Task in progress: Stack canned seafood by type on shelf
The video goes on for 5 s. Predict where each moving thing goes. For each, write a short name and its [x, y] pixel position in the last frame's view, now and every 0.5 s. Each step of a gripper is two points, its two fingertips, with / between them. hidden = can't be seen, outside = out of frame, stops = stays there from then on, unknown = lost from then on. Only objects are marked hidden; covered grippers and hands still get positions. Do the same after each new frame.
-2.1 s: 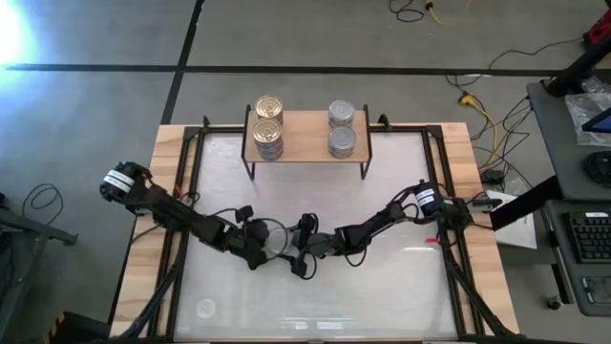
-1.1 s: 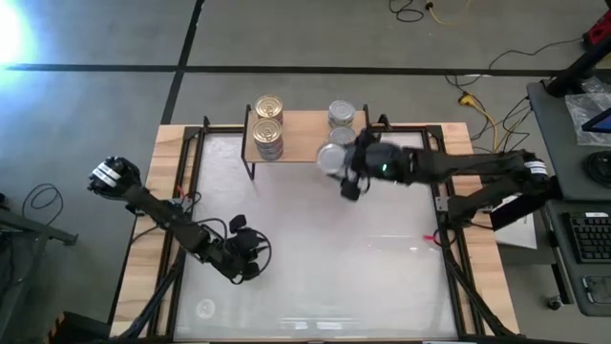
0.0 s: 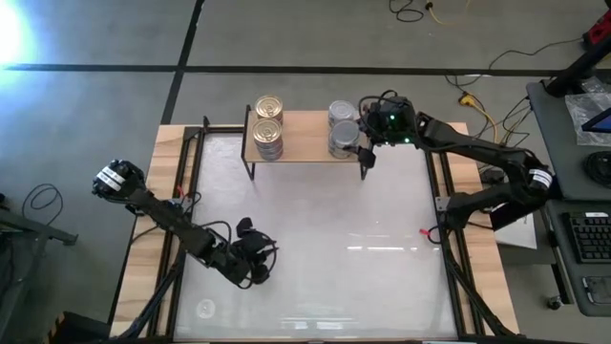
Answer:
robot's left gripper: [276, 243]/[278, 248] [280, 242]/[281, 247] [286, 239]/[288, 243] [313, 207]/[316, 212] [336, 169]/[339, 173] [334, 143]/[334, 144] [334, 135]/[334, 135] [346, 138]/[346, 138] [347, 134]/[347, 134] [340, 133]/[340, 133] [340, 130]/[340, 130]

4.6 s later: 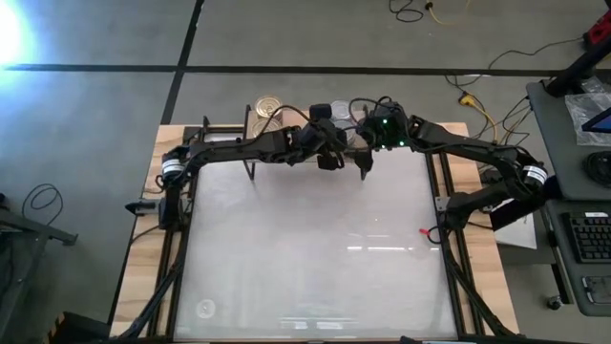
robot's left gripper: [339, 132]/[339, 132] [342, 129]/[342, 129] [333, 128]/[333, 128] [324, 150]/[324, 150] [310, 163]/[310, 163] [302, 164]/[302, 164] [302, 167]/[302, 167] [304, 166]/[304, 166] [304, 169]/[304, 169] [304, 172]/[304, 172] [303, 176]/[303, 176]
robot's right gripper: [342, 151]/[349, 130] [346, 152]/[352, 131] [350, 141]/[359, 119] [357, 131]/[369, 110] [349, 137]/[361, 116] [350, 129]/[363, 108] [355, 126]/[370, 105] [351, 132]/[364, 111] [359, 124]/[375, 104] [350, 132]/[364, 110] [354, 129]/[368, 106]

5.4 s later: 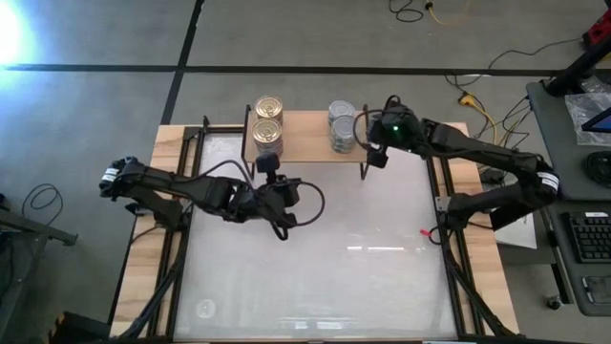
robot's left gripper: [300, 178]/[300, 178] [300, 182]/[300, 182] [300, 182]/[300, 182] [292, 209]/[292, 209] [286, 217]/[286, 217] [264, 219]/[264, 219] [244, 205]/[244, 205] [247, 199]/[247, 199] [248, 203]/[248, 203] stops
robot's right gripper: [363, 141]/[372, 117] [359, 137]/[368, 114] [353, 144]/[361, 121] [359, 161]/[367, 136] [343, 226]/[340, 201] [375, 216]/[370, 193] [399, 192]/[398, 180] [395, 188]/[395, 188] [389, 200]/[389, 200] [386, 207]/[386, 207] [383, 209]/[383, 209]

